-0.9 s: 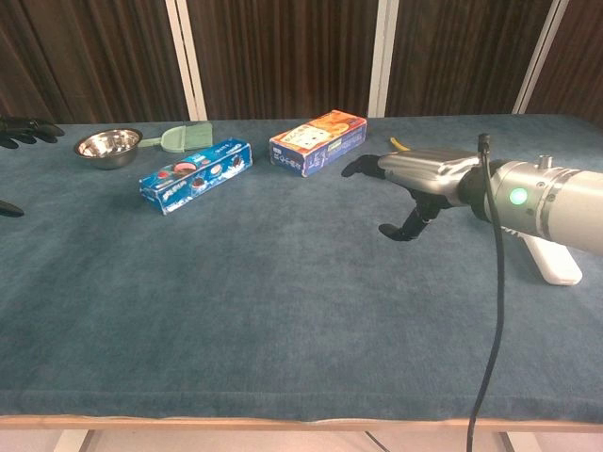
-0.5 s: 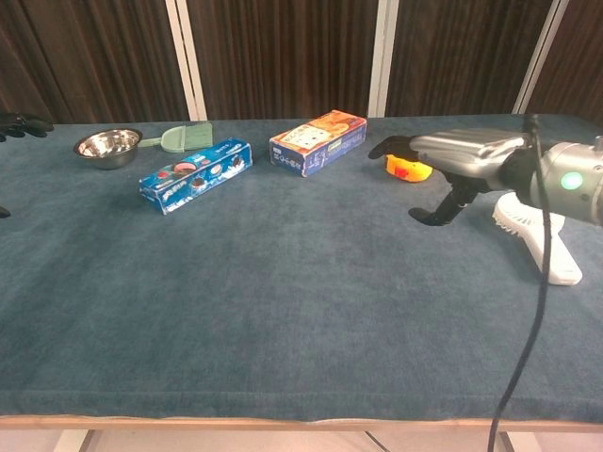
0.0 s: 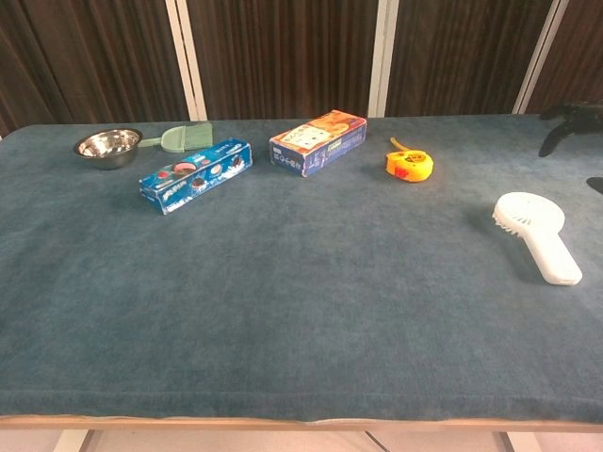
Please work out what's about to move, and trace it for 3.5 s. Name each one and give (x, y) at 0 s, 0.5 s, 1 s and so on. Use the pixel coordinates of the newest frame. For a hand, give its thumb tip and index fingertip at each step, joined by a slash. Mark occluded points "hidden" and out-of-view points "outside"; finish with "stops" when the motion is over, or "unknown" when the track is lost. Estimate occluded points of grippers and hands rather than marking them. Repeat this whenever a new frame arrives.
right robot hand: (588, 181)/(541, 154) (601, 221)/(568, 206) (594, 245)/(557, 237) (590, 239)/(553, 233) (587, 245)/(549, 235) (589, 209)/(548, 187) (601, 94)/(568, 48) outside

